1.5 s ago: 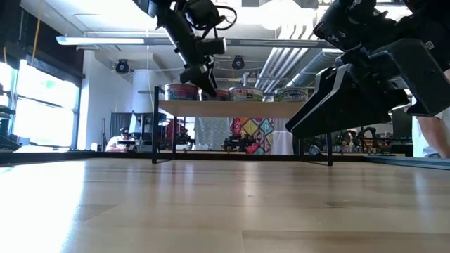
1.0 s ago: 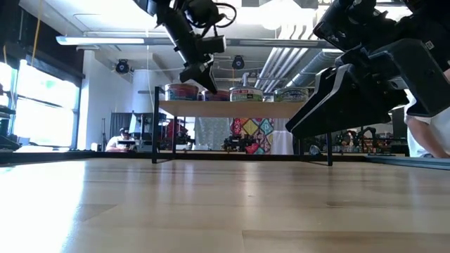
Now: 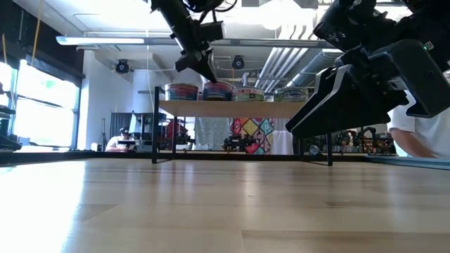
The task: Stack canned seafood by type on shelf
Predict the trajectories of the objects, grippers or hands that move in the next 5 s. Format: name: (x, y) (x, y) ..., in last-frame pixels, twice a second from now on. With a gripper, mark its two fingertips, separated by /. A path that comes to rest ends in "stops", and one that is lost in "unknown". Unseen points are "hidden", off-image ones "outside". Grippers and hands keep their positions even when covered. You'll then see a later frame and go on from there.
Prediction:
blue and red salmon can: (217, 91) (217, 91) (217, 91) (217, 90) (217, 88) (217, 86) (218, 79) (220, 63) (222, 47) (220, 43) (212, 56)
robot's left gripper: (214, 81)/(214, 81) (214, 82)/(214, 82) (212, 80)/(212, 80) (210, 81)/(210, 81) (210, 82)/(210, 82) (210, 74)/(210, 74) (211, 67)/(211, 67) (187, 20)/(185, 20) outside (223, 10)/(209, 13) (218, 58)/(211, 67)
robot's right gripper: (294, 135)/(288, 129) (294, 135)/(288, 129) (283, 132)/(282, 126) (223, 90)/(224, 76) (230, 94)/(228, 72) (224, 99)/(220, 78) (221, 90)/(221, 79) (200, 70)/(203, 63) (228, 46)/(228, 48) (226, 55)/(229, 57) (222, 71)/(224, 71)

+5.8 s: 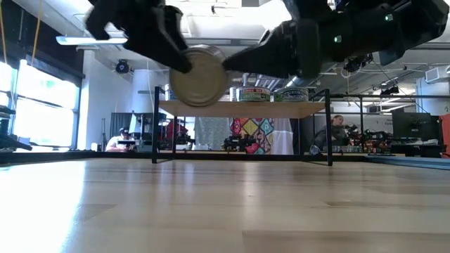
blue and red salmon can: (199, 76) (197, 39) (194, 68) (193, 77) (193, 81) (196, 81) (197, 84) stops
robot's left gripper: (198, 65)/(191, 68) (192, 30)/(193, 39) (187, 65)/(187, 71) (193, 68)/(192, 75) (190, 77)/(189, 84) (194, 77)/(192, 86) (197, 77)/(196, 87) (199, 77)/(199, 85) (197, 51)/(200, 55) (200, 45)/(204, 46) (186, 72)/(193, 73)
robot's right gripper: (223, 65)/(225, 62) (245, 89)/(245, 82) (246, 91)/(246, 85) (246, 91)/(246, 85) (246, 92)/(247, 86) (246, 92)/(247, 86) (246, 92)/(247, 86) (246, 92)/(247, 86) (246, 93)/(247, 87) (260, 74)/(266, 69) (261, 83)/(261, 82)

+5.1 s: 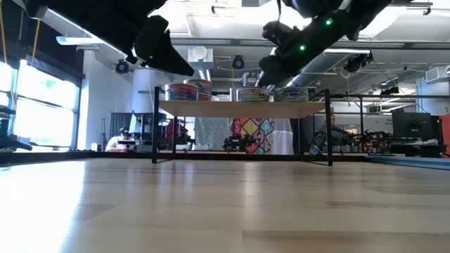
robot's left gripper: (186, 72)/(193, 73) (185, 72)/(192, 72) (183, 66)/(188, 66) (183, 64)/(189, 64) (184, 65)/(190, 65) (184, 65)/(190, 65) (173, 50)/(173, 45) (173, 51)/(173, 47) (173, 69)/(172, 65) stops
robot's right gripper: (259, 86)/(259, 86) (243, 86)/(243, 86) (261, 30)/(261, 30) (337, 15)/(337, 15) outside outside outside outside outside outside outside

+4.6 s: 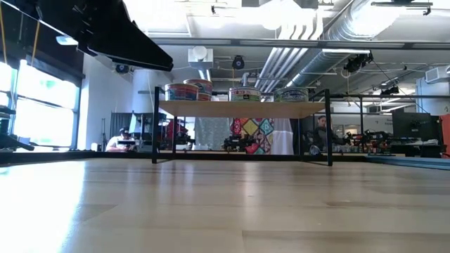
green albacore tuna can: hidden hidden hidden hidden (372, 177) (260, 169) (261, 169) (261, 160) (258, 141) (256, 121) (276, 118)
robot's left gripper: (173, 67)/(172, 64) (173, 67)/(172, 64) (173, 67)/(172, 64) (173, 67)/(172, 64) (173, 67)/(172, 63) (215, 99)/(194, 111) (241, 153)/(228, 164) (237, 150)/(236, 151) (247, 90)/(247, 90) (249, 88)/(249, 88) (235, 89)/(233, 90)
robot's right gripper: outside outside outside outside (305, 83)/(305, 83) (309, 20)/(309, 20) (318, 32)/(318, 32) outside (302, 69)/(279, 62) (266, 125)/(255, 95) (278, 123)/(273, 112)

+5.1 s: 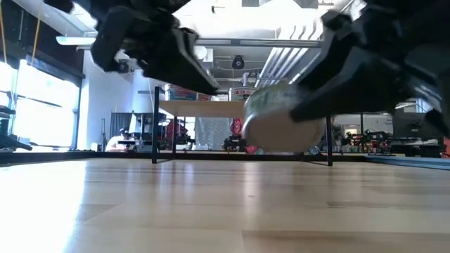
green albacore tuna can: (283, 118) (278, 42) (282, 59) (285, 76) (288, 88) (288, 92) (288, 94) hidden hidden hidden hidden
robot's left gripper: (218, 92)/(216, 93) (209, 110)/(208, 111) (211, 108)/(210, 108) (211, 108)/(210, 108) (211, 108)/(210, 108) (211, 108)/(210, 108) (211, 108)/(210, 109) (213, 104)/(212, 104) (217, 94)/(216, 94) (218, 90)/(218, 89) (218, 91)/(217, 90)
robot's right gripper: (288, 110)/(283, 99) (279, 36)/(279, 31) (286, 85)/(285, 80) (286, 91)/(285, 83) (285, 91)/(284, 84) (288, 91)/(288, 83) (287, 79)/(289, 72) (310, 48)/(306, 51) outside/(411, 9) outside outside

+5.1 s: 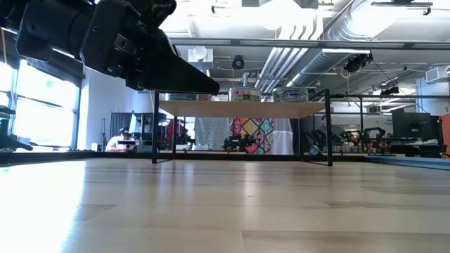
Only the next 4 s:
blue and red salmon can: hidden (449, 162) (414, 166) (306, 165) (238, 163) (225, 162) (225, 162) (229, 161) (234, 151)
robot's left gripper: (218, 90)/(217, 90) (216, 86)/(215, 85) (217, 81)/(217, 80) (217, 85)/(216, 84) (199, 149)/(199, 149) (180, 101)/(180, 101) (199, 101)/(190, 104) (214, 147)/(204, 156) (230, 128)/(230, 128)
robot's right gripper: outside outside outside (337, 111)/(336, 111) (277, 176)/(277, 176) (292, 149)/(292, 149) (290, 129)/(290, 129) (284, 119)/(284, 119) (271, 93)/(261, 89)

